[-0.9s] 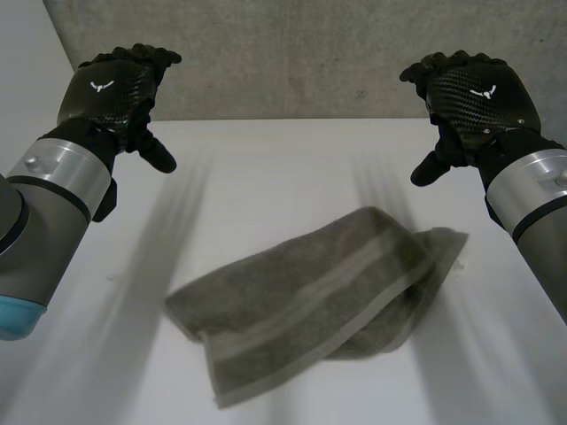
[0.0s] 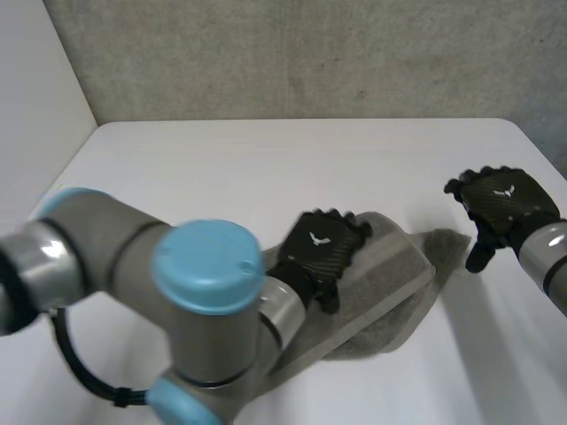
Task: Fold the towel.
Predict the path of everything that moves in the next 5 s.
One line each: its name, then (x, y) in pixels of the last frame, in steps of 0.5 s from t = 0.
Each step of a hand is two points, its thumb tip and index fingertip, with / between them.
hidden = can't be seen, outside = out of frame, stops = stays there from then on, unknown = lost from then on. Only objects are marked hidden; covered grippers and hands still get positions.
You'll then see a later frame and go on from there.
gray towel: (315, 298) (316, 294) (315, 284) (321, 287) (318, 287) (310, 287) (295, 309) (279, 264) (263, 166) (261, 147) (267, 182)
left hand: (331, 308)/(368, 228) (338, 302)/(369, 245) (225, 247)/(244, 207) (247, 259)/(286, 178) (289, 294)/(315, 227) (287, 283)/(303, 238) (245, 266)/(260, 233) (204, 213)/(218, 182) (167, 126)/(177, 96) (148, 110)/(158, 81) (141, 141)/(151, 113)
right hand: (472, 267)/(447, 189) (466, 296)/(444, 219) (423, 295)/(400, 227) (424, 300)/(400, 231) (424, 304)/(400, 235) (427, 300)/(404, 231) (389, 300)/(361, 232) (372, 249)/(344, 191) (388, 160)/(367, 118) (403, 152)/(386, 119) (417, 200)/(403, 169)

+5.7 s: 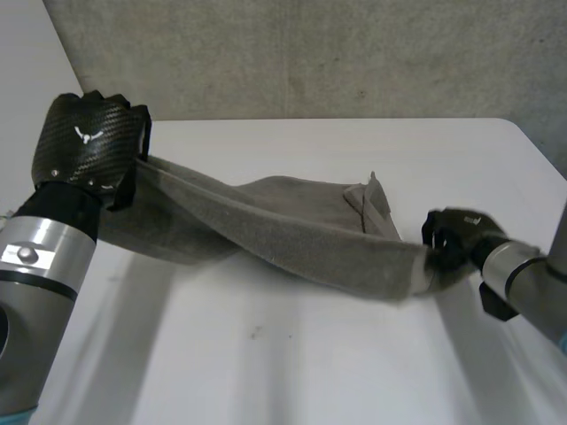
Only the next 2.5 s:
gray towel: (276, 230) (275, 160) (299, 188) (283, 127) (285, 236) (286, 246)
left hand: (130, 184)/(143, 158) (77, 50)/(98, 26) (147, 96)/(158, 75) (119, 121)/(130, 102) (121, 298)/(137, 271) (145, 228)/(163, 203)
right hand: (437, 266)/(427, 239) (556, 56)/(540, 25) (462, 74)/(447, 42) (447, 117)/(433, 90) (466, 272)/(437, 238) (438, 221)/(419, 195)

